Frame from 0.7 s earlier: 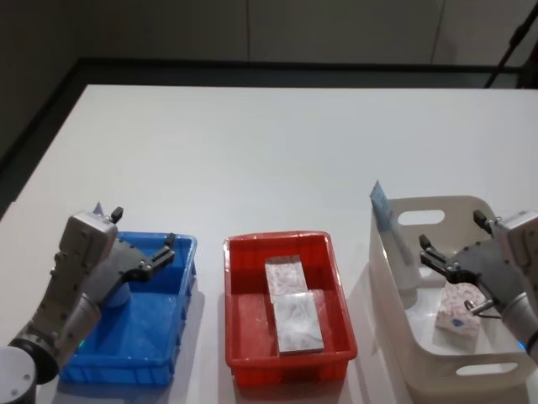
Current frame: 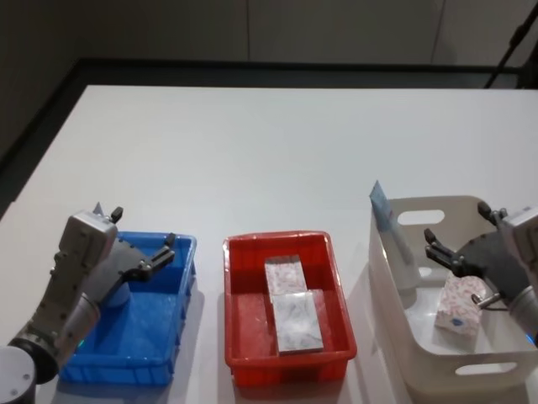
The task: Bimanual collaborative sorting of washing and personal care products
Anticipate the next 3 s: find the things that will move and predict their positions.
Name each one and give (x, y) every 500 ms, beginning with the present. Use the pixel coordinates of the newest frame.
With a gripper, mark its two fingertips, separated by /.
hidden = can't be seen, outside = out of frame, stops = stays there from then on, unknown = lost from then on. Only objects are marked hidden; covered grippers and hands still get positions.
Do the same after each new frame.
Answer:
right gripper: (429, 234)/(483, 207) (442, 234)/(496, 206) (450, 235)/(504, 207) stops

